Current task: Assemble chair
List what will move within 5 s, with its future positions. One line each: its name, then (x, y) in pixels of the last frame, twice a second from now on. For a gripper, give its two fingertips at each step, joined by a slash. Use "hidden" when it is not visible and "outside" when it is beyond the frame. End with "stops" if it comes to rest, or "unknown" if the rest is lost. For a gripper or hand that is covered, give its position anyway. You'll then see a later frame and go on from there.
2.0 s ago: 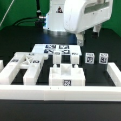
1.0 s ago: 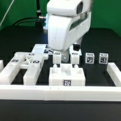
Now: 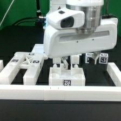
white chair seat: (67, 76) (67, 76) (67, 76) (67, 76) (67, 76) (76, 77) (93, 78) (94, 78) stops
gripper: (69, 69)/(90, 65) (71, 70)/(94, 68) (71, 74)/(93, 73) (72, 76)/(89, 75) (80, 75)/(82, 75) (85, 75)/(86, 75) (105, 77)/(106, 77) (109, 79)/(110, 79) (108, 77)/(110, 77) (93, 66)/(115, 64) (83, 59)/(104, 57)

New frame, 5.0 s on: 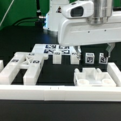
gripper: (83, 59)/(104, 57) (71, 56)/(91, 55) (68, 56)/(87, 55) (62, 52)/(81, 51) (64, 53)/(83, 51) (65, 56)/(84, 55) (64, 59)/(82, 57) (65, 61)/(82, 59) (70, 60)/(77, 59) (72, 47)/(81, 45) (73, 45)/(82, 44)

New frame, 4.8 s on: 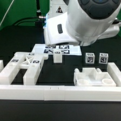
white chair leg: hidden hidden hidden (84, 50) (89, 54) (100, 56) (105, 59) (106, 62) (110, 64) (113, 65) (113, 66)
gripper: (73, 43)/(82, 41) (74, 43)/(84, 41) (74, 45)/(84, 43) (82, 44)/(92, 43) (88, 45)/(98, 44) (92, 45)/(103, 44) (100, 47)/(110, 46) (103, 50)/(114, 50) (110, 52)/(120, 51) (111, 53)/(120, 53) (108, 52)/(118, 52)

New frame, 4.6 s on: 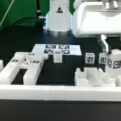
white chair leg: (114, 65) (112, 66) (111, 68) (110, 69) (110, 69) (110, 70) stops
gripper: (110, 53)/(120, 52) (108, 53)/(118, 52) (107, 55)/(117, 54) (106, 59)/(116, 58) (100, 59)/outside (100, 51)/outside (102, 49)/outside (98, 57)/(120, 53) (97, 63)/(120, 59) (104, 63)/(114, 61) (104, 63)/(115, 62)

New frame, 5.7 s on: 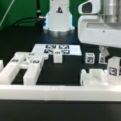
gripper: (111, 63)/outside (114, 62)/outside (108, 60)/outside (108, 61)/outside (107, 64)/outside (109, 65)/outside (113, 65)/outside (112, 64)/outside (113, 64)/outside (115, 63)/outside (109, 63)/outside

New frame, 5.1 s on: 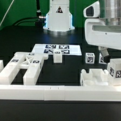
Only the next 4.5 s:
gripper: (109, 63)/outside (104, 64)/outside (104, 66)/outside (112, 66)/outside (112, 65)/outside (113, 65)/outside (114, 65)/outside (109, 63)/outside (105, 65)/outside (106, 66)/outside

